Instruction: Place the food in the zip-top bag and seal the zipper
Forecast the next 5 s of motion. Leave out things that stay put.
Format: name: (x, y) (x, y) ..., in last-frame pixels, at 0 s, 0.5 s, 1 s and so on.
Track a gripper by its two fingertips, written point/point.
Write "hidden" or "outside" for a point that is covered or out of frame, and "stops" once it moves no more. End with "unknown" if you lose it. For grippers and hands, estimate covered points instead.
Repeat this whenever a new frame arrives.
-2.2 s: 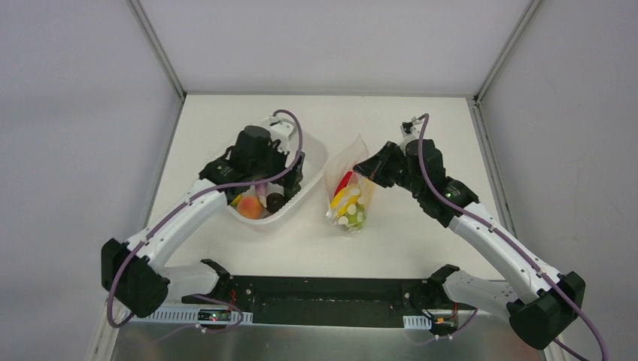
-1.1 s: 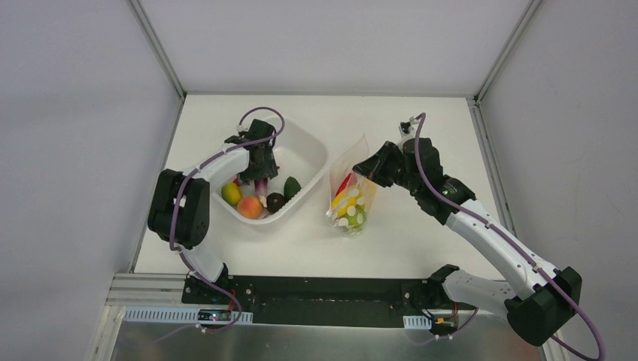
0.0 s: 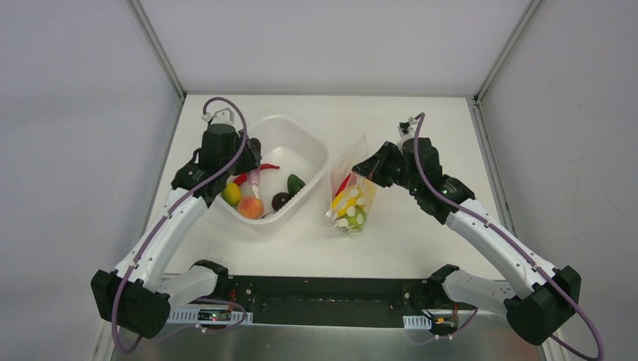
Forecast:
purple eggplant: (254, 166) (289, 159) (312, 154) (321, 157) (326, 165) (332, 172) (337, 180) (341, 185) stops
robot's left gripper: (250, 158)/(259, 155) (294, 149)/(301, 151) (318, 146)/(324, 150) (330, 133)/(337, 137) (344, 146)/(352, 150) (331, 150)/(351, 162) (292, 150)/(322, 160) (237, 173)/(268, 164) (229, 187)/(258, 179) (232, 201)/(259, 193) (246, 200)/(255, 197)

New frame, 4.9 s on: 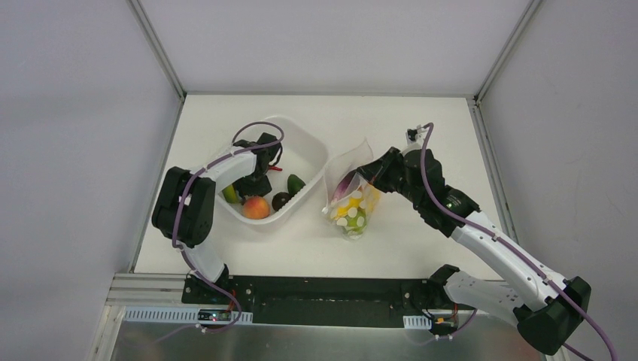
orange peach: (256, 207) (259, 209) (262, 208) (268, 210) (274, 211) (276, 210) (285, 192) (295, 174) (306, 163) (328, 166) (335, 180)
dark round plum: (281, 201) (284, 201) (286, 201) (292, 201) (297, 200) stops
robot's left gripper: (243, 201)/(257, 197) (252, 198)/(253, 198) (250, 179)/(250, 179) (253, 199)/(275, 191) (269, 209)/(289, 204) (268, 204)/(288, 199) (258, 184)/(279, 179) (266, 163)/(285, 158) (324, 142)/(342, 143) (334, 150)/(354, 154) (330, 150)/(355, 156)

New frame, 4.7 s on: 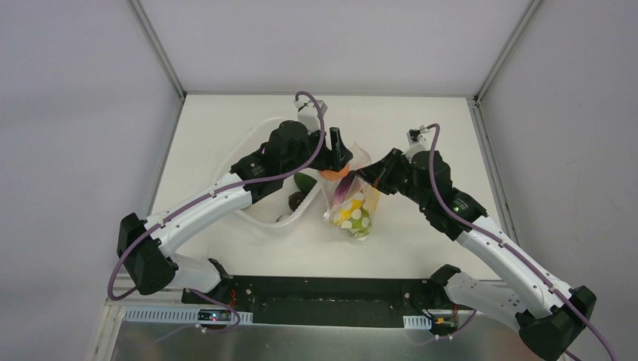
clear polka-dot zip-top bag: (352, 193) (353, 194) (360, 194) (366, 194) (359, 190) (352, 185) stops
purple eggplant: (344, 187) (345, 185) (353, 184) (360, 184) (354, 178) (348, 172) stops
orange peach: (335, 168) (336, 187) (347, 188) (356, 187) (352, 185) (350, 181) stops
yellow lemon: (350, 210) (356, 208) (361, 207) (365, 208) (351, 204) (338, 198) stops
robot's left gripper: (332, 149)/(352, 154) (332, 149)/(357, 157) (317, 150)/(344, 158) (327, 175)/(340, 178) (342, 170)/(342, 170) (319, 167)/(341, 172) (259, 170)/(289, 168) (254, 182)/(276, 168) (259, 171)/(271, 150) (261, 179)/(270, 163) (265, 174)/(266, 172)
robot's right gripper: (357, 171)/(357, 171) (359, 169)/(359, 169) (377, 162)/(377, 162) (373, 171)/(373, 171) stops

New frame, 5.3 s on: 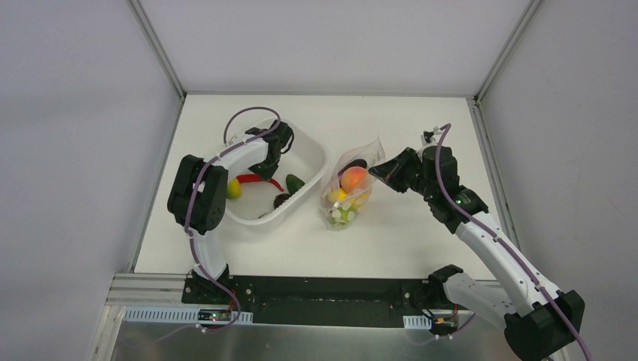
clear polka-dot zip-top bag: (351, 185) (354, 185) (354, 185) (352, 186) (352, 186) (352, 186) (354, 186) (354, 187) (357, 190) (360, 196) (345, 224)
purple eggplant: (349, 172) (353, 173) (353, 173) (351, 173) (351, 173) (351, 173) hidden hidden hidden (350, 177) (328, 214)
orange peach: (355, 179) (357, 180) (357, 180) (355, 180) (355, 180) (355, 181) (357, 182) (357, 182) (359, 181) (351, 190) (339, 226)
red chili pepper: (258, 179) (256, 170) (273, 140) (316, 124) (344, 131) (358, 149) (361, 166) (363, 172) hidden (345, 205) (346, 247)
yellow lemon: (339, 196) (346, 198) (346, 198) (344, 198) (344, 198) (346, 199) (350, 202) (351, 202) (352, 205) (362, 207) (345, 212)
robot's left gripper: (264, 177)/(264, 176) (259, 169)/(260, 169) (271, 137)/(271, 137) (307, 126)/(307, 126) (349, 138)/(350, 139) (355, 173)/(356, 173) (353, 184)/(354, 185) (350, 187)/(351, 189) (339, 178)/(345, 189) (314, 148)/(339, 175) (285, 146)/(313, 166)
robot's right gripper: (371, 169)/(371, 169) (371, 169)/(371, 169) (371, 169)/(371, 169) (367, 169)/(367, 169) (366, 169)/(366, 169) (367, 168)/(367, 168) (368, 169)/(368, 169) (369, 170)/(369, 170) (369, 170)/(369, 170) (364, 172)/(364, 172) (357, 196)/(357, 196)

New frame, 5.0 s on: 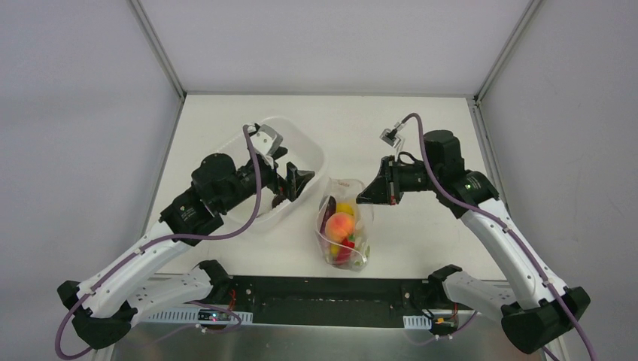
clear polka-dot zip-top bag: (345, 224) (349, 224) (350, 223) (350, 223) (348, 220) (345, 216) (343, 213) (345, 212) (347, 210) (343, 206) (341, 204)
purple eggplant: (328, 214) (334, 213) (337, 212) (339, 211) (339, 208) (339, 204) (337, 201) (338, 200) (338, 198) (335, 195) (332, 193)
orange peach: (339, 226) (343, 221) (346, 219) (347, 219) (346, 217) (344, 212) (343, 209) (346, 208) (348, 206) (347, 202) (341, 200)
yellow lemon: (345, 212) (349, 218) (351, 220) (353, 222) (352, 225) (347, 228) (342, 226) (347, 225) (351, 224) hidden (340, 216)
robot's left gripper: (289, 149)/(315, 171) (317, 165)/(335, 188) (332, 159)/(347, 179) (340, 167)/(349, 178) (341, 169)/(341, 169) (338, 163)/(338, 163) (335, 162)/(335, 162) (334, 162)/(334, 162) (331, 159)/(331, 159) (330, 158)/(331, 158) (327, 157)/(327, 157)
robot's right gripper: (357, 199)/(357, 199) (362, 200)/(362, 200) (363, 198)/(363, 198) (362, 200)/(362, 200) (354, 204)/(363, 200) (345, 229)/(360, 217) (315, 246)/(341, 228) (336, 228)/(345, 225) (349, 225)/(360, 220) (317, 236)/(347, 222) (346, 226)/(348, 225)

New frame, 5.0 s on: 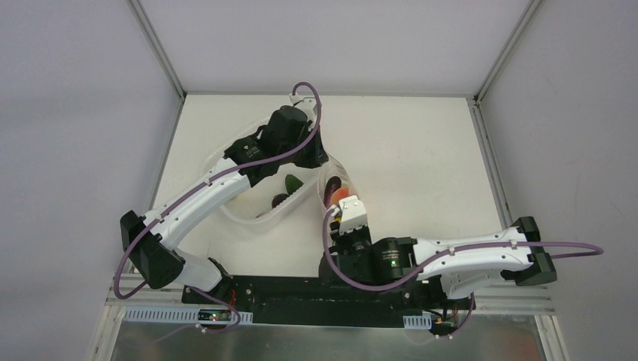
clear polka-dot zip-top bag: (341, 204) (337, 217) (334, 229) (330, 240) (326, 242) (323, 243) (324, 239) stops
purple eggplant: (332, 192) (330, 213) (328, 233) (326, 252) stops
orange peach: (341, 200) (334, 210) (326, 220) (319, 230) (318, 233) stops
yellow lemon: (340, 216) (340, 224) (341, 232) (341, 239) (340, 235) (339, 232) (341, 230) stops
robot's left gripper: (328, 157)/(328, 157) (307, 153)/(330, 157) (293, 149)/(315, 174) (322, 176)/(323, 212) (331, 177)/(334, 207) (344, 194)/(345, 222) (335, 193)/(342, 215) (339, 203)/(339, 204) stops
robot's right gripper: (339, 228)/(347, 226) (363, 213)/(364, 213) (350, 238)/(350, 236) (348, 212)/(349, 211) (345, 205)/(345, 204) (347, 206)/(348, 205) (349, 203)/(350, 202) (349, 203)/(355, 197) (357, 210)/(368, 197) (357, 213)/(362, 204) (358, 205)/(360, 202)

